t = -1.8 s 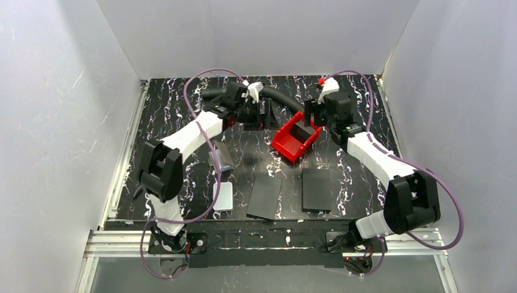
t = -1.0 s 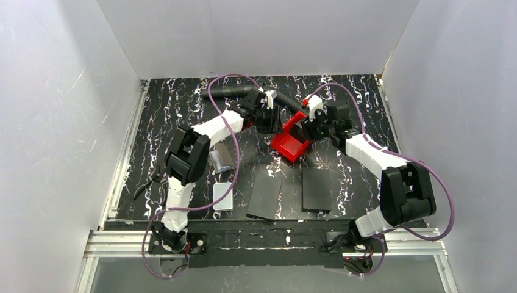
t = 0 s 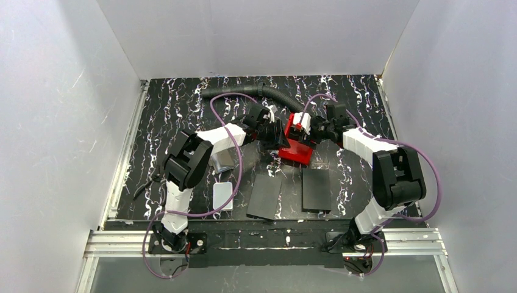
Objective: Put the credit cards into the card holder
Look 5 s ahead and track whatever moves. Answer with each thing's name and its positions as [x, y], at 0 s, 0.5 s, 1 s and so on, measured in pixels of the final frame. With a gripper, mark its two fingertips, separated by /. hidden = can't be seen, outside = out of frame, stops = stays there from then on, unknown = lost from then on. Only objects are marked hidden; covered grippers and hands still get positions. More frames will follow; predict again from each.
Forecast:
robot's left gripper: [283, 148]/[290, 147] [250, 134]/[265, 130] [237, 135]/[254, 133] stops
robot's right gripper: [298, 142]/[301, 127] [297, 142]/[300, 126] [294, 145]/[297, 129] [294, 140]/[297, 124] [293, 142]/[297, 126] [293, 144]/[296, 129] [289, 146]/[292, 135] [290, 143]/[290, 142] [292, 141]/[298, 133] [292, 128]/[307, 115] [292, 123]/[307, 111]

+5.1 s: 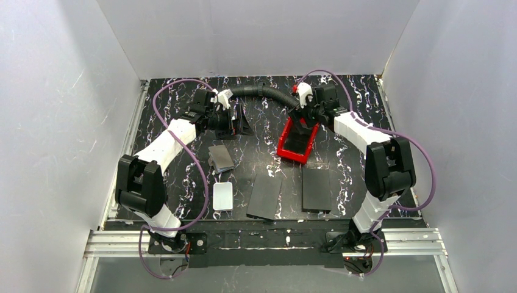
robot's left gripper: [238, 136]/[253, 134] [239, 136]/[254, 134] [239, 137]/[254, 134] [239, 137]/[254, 134] [239, 137]/[254, 133] [241, 137]/[256, 134] [259, 146]/[272, 145] [270, 147]/[284, 147] [271, 149]/[286, 149] [266, 149]/[282, 150] [260, 153]/[276, 155]
robot's right gripper: [293, 126]/[308, 114] [297, 138]/[302, 123] [297, 139]/[299, 127] [295, 141]/[297, 131] [293, 147]/[297, 133] [285, 147]/[292, 140] [285, 143]/[290, 142] [294, 128]/[304, 127] [310, 131]/[326, 135] [308, 142]/[318, 145] [306, 149]/[312, 152]

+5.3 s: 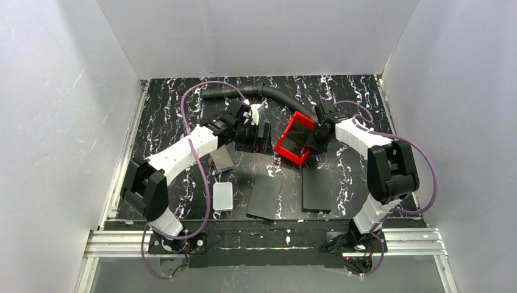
red plastic bin: [296, 139] [288, 136] [288, 135] [290, 137] [292, 139] [292, 141] [291, 141] [288, 142] [280, 139] stops
black credit card: [296, 137] [286, 136] [287, 135] [290, 135] [293, 136] [292, 137] [292, 138] [289, 140] [281, 139] stops
robot's left gripper: [256, 150]/[273, 154] [252, 147]/[270, 151] [251, 147]/[269, 152] [257, 151]/[272, 149] [268, 136]/[281, 136] [275, 143]/[284, 144] [278, 139]/[282, 140] [278, 137]/[279, 138] [270, 135]/[271, 135] stops
robot's right gripper: [304, 151]/[308, 153] [289, 151]/[292, 154] [288, 150]/[290, 154] [299, 151]/[302, 153] [305, 147]/[308, 148] [305, 148]/[309, 148] [302, 138]/[325, 138] [301, 135]/[320, 129] [288, 139]/[296, 135] [277, 146]/[285, 139] [284, 151]/[294, 137]

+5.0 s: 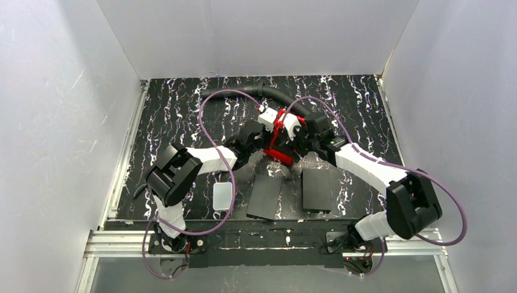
red plastic bin: [284, 138] [284, 137] [284, 137] [284, 136] [283, 136] [282, 140] [281, 142] [282, 140] [288, 133] [292, 127] [291, 121]
black credit card: [284, 137] [284, 136] [284, 135] [284, 133] [284, 133] [284, 136] [283, 138] [284, 137] [288, 133] [292, 127] [291, 121]
robot's left gripper: [273, 132]/[274, 133] [272, 133]/[273, 133] [269, 132]/[270, 133] [269, 132]/[270, 133] [270, 130]/[271, 131] [270, 135]/[271, 135] [270, 137]/[271, 137] [272, 137]/[272, 138] [275, 129]/[276, 129] [281, 120]/[282, 120] [275, 119]/[276, 120]
robot's right gripper: [285, 153]/[294, 139] [281, 161]/[285, 138] [278, 161]/[280, 139] [278, 160]/[282, 139] [275, 154]/[282, 133] [285, 152]/[299, 133] [278, 150]/[284, 129] [282, 150]/[288, 130] [300, 132]/[319, 115] [313, 128]/[335, 114] [312, 119]/[332, 117]

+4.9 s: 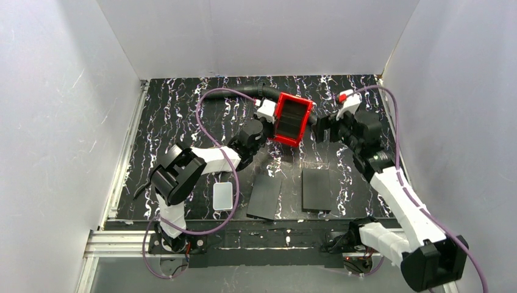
red plastic bin: [292, 120] [289, 128] [289, 131] [292, 131] [296, 131] [295, 132] [287, 133] [285, 136] stops
black credit card: [292, 120] [289, 128] [289, 131] [292, 130] [296, 131] [295, 133] [287, 134] [285, 137] stops
robot's left gripper: [277, 116]/[278, 117] [276, 124]/[277, 125] [277, 129]/[278, 129] [273, 129]/[282, 132] [255, 134]/[269, 136] [248, 147]/[262, 147] [251, 145]/[265, 145] [255, 148]/[270, 148] [255, 148]/[269, 149] [255, 158]/[269, 156] [263, 155]/[271, 151]
robot's right gripper: [313, 125]/[335, 118] [301, 133]/[316, 138] [303, 138]/[306, 139] [305, 135]/[307, 135] [310, 135]/[312, 135] [310, 135]/[312, 136] [301, 136]/[303, 136] [298, 141]/[300, 142] stops

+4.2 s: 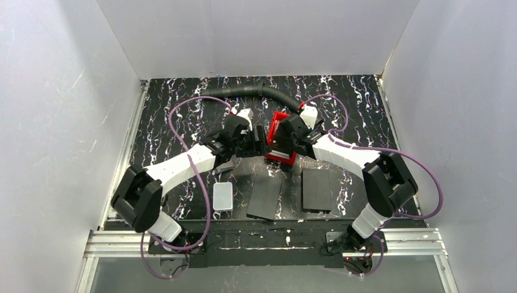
robot's left gripper: [255, 150]/[270, 150] [258, 157]/[269, 154] [268, 153]/[273, 149] [270, 156]/[272, 153] [271, 154]/[272, 153] [274, 151]/[274, 151] [273, 151]/[273, 151] [273, 147]/[273, 147] [274, 148]/[274, 148] [277, 145]/[277, 145] [272, 137]/[272, 137]
robot's right gripper: [297, 143]/[299, 143] [297, 143]/[299, 143] [297, 142]/[299, 143] [298, 143]/[299, 143] [298, 143]/[300, 143] [298, 143]/[300, 143] [298, 143]/[300, 143] [299, 142]/[301, 142] [301, 143]/[303, 143] [295, 148]/[314, 148] [298, 139]/[319, 140]

